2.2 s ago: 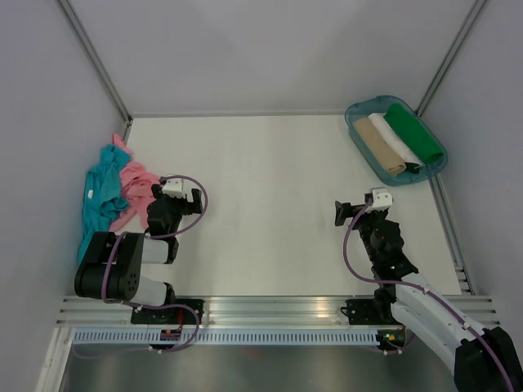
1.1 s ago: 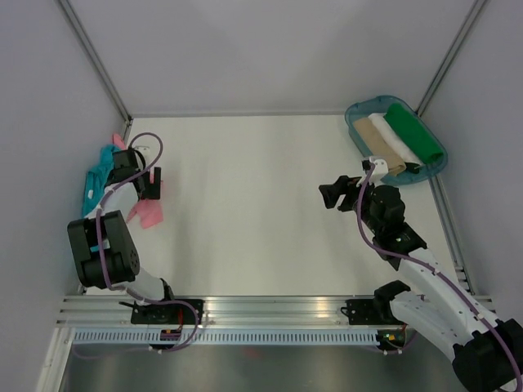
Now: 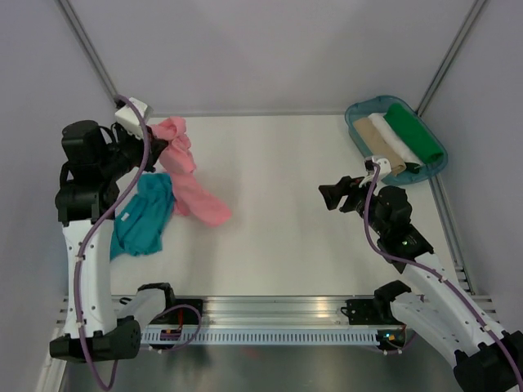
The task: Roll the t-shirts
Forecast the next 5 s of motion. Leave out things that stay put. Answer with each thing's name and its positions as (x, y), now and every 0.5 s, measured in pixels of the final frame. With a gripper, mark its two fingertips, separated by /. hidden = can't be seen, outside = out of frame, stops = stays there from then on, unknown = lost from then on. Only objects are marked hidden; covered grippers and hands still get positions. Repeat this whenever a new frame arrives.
pink t-shirt: (187, 176) (246, 216) (256, 228) (256, 228) (257, 199) (258, 165) (264, 166) (282, 186) (277, 166) (282, 137) (294, 153)
teal t-shirt: (137, 218) (160, 230) (159, 233) (142, 235) (130, 238) stops
robot's left gripper: (167, 141)/(167, 141) (238, 177)/(238, 177) (191, 186)/(209, 194) (149, 219)/(166, 222) (140, 219)/(162, 223) (149, 192)/(171, 199) (178, 191)/(197, 201) (247, 196)/(259, 215) (245, 182)/(245, 182) (194, 92)/(194, 92) (194, 127)/(194, 127)
robot's right gripper: (320, 186)/(337, 183) (313, 187)/(330, 183) (293, 204)/(311, 202) (288, 215)/(292, 215) (276, 168)/(276, 168) (247, 45)/(247, 45) (317, 149)/(317, 149) (324, 159)/(324, 159) (333, 138)/(333, 138) (369, 83)/(369, 83) (390, 109)/(390, 109)

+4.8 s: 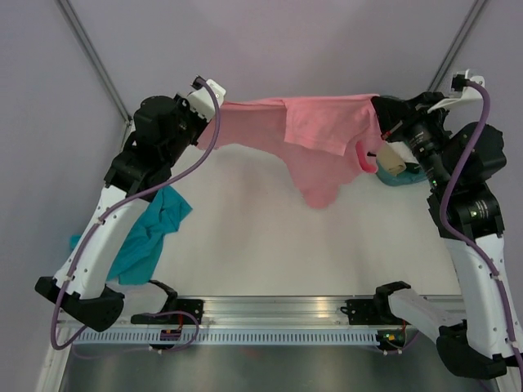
pink t-shirt: (303, 140) (285, 166) (271, 191) (267, 197) (265, 196) (264, 194) (264, 192) (278, 190) (314, 199) (285, 179) (266, 95)
robot's left gripper: (197, 109)/(197, 109) (198, 126)/(198, 126) (198, 126)/(216, 140) (189, 202)/(199, 221) (179, 219)/(188, 238) (180, 224)/(189, 245) (181, 231)/(189, 252) (189, 232)/(189, 232) (160, 158)/(160, 158) (166, 115)/(166, 115) (138, 63)/(138, 63)
robot's right gripper: (377, 96)/(377, 96) (379, 101)/(379, 101) (319, 107)/(344, 111) (332, 192)/(354, 197) (329, 241)/(348, 244) (338, 238)/(338, 238) (343, 219)/(343, 219) (359, 192)/(359, 192) (412, 152)/(412, 152) (355, 82)/(355, 82) (394, 43)/(394, 43)

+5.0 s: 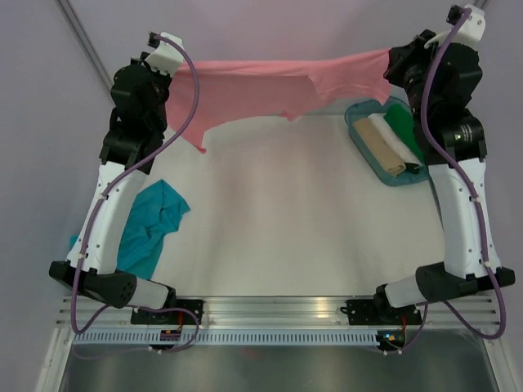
pink t-shirt: (266, 91) (271, 143) (276, 188) (277, 184) (277, 180) stops
teal t-shirt: (129, 239) (129, 239) (129, 239) (129, 239) (129, 239) (129, 239) (127, 240) (110, 245) stops
robot's left gripper: (140, 68)/(140, 68) (175, 174)/(175, 174) (180, 225)/(180, 225) (189, 209)/(189, 209) (189, 198)/(189, 198) (175, 176)/(181, 181) (159, 207)/(167, 211) (121, 226)/(130, 227) (167, 200)/(175, 204) (181, 204)/(188, 207) (187, 207)/(192, 209)
robot's right gripper: (394, 50)/(394, 50) (357, 184)/(357, 184) (356, 220)/(356, 220) (349, 196)/(349, 196) (348, 182)/(348, 182) (345, 176)/(352, 178) (352, 179)/(365, 183) (352, 194)/(364, 198) (354, 194)/(363, 197) (349, 194)/(359, 197) (352, 203)/(357, 204)

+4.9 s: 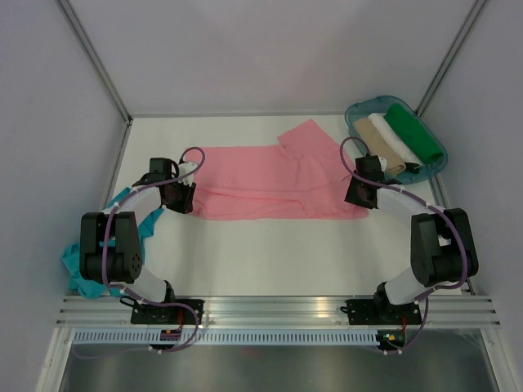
pink t-shirt: (277, 179) (277, 179) (277, 179) (277, 179) (277, 179) (277, 179) (276, 180) (275, 180) (275, 180) (275, 189) (274, 196)
robot's left gripper: (186, 207)/(192, 209) (187, 204)/(194, 207) (193, 200)/(193, 200) (180, 204)/(182, 205) (169, 217)/(174, 218) (183, 196)/(187, 197) (180, 208)/(184, 210) (179, 201)/(189, 208) (186, 214)/(190, 220) (187, 227)/(187, 227) (182, 246)/(187, 255)
robot's right gripper: (350, 199)/(360, 202) (353, 202)/(355, 203) (353, 203)/(354, 204) (354, 205)/(354, 205) (354, 205)/(355, 205) (357, 200)/(358, 201) (359, 208)/(361, 208) (360, 201)/(371, 206) (360, 213)/(362, 213) (365, 219)/(365, 219) (365, 226)/(377, 234)

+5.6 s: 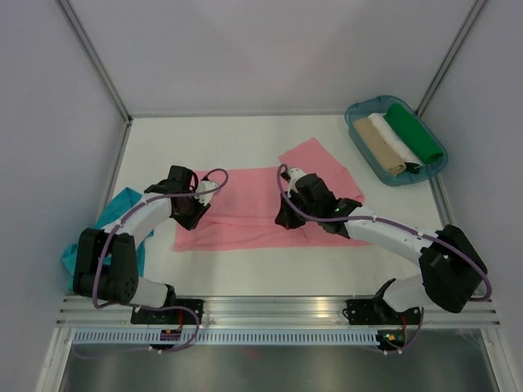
robot's left gripper: (190, 222)/(195, 226) (192, 219)/(197, 222) (192, 216)/(198, 220) (191, 216)/(199, 220) (190, 213)/(198, 218) (190, 213)/(197, 218) (186, 210)/(194, 215) (186, 203)/(196, 210) (188, 232)/(195, 237) stops
robot's right gripper: (276, 220)/(276, 220) (252, 232)/(252, 232) (253, 222)/(253, 222) (258, 212)/(258, 212) (265, 233)/(265, 233) (268, 222)/(268, 222) (267, 222)/(267, 222) (270, 222)/(270, 222) (271, 221)/(271, 221) (274, 212)/(274, 212) (283, 206)/(284, 205)

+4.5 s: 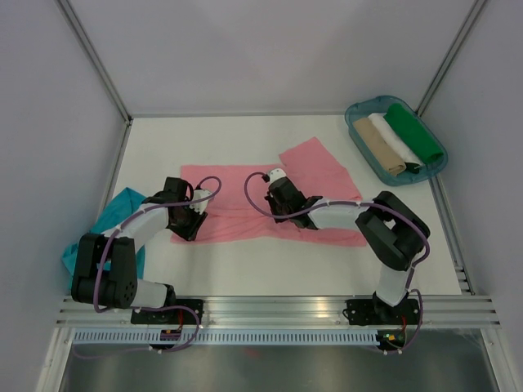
robot's left gripper: (187, 233)/(194, 238) (186, 230)/(194, 236) (186, 229)/(194, 235) (186, 229)/(194, 235) (186, 228)/(194, 234) (186, 227)/(194, 233) (185, 226)/(194, 232) (188, 221)/(197, 228) (187, 213)/(197, 219) (187, 217)/(196, 223) (178, 230)/(189, 241)
robot's right gripper: (275, 211)/(275, 211) (283, 205)/(286, 204) (292, 223)/(298, 219) (297, 218)/(297, 218) (296, 211)/(296, 211) (297, 204)/(297, 204) (290, 206)/(300, 202) (314, 190)/(319, 189) (341, 204)/(341, 204) (344, 197)/(344, 197) (349, 218)/(366, 224)

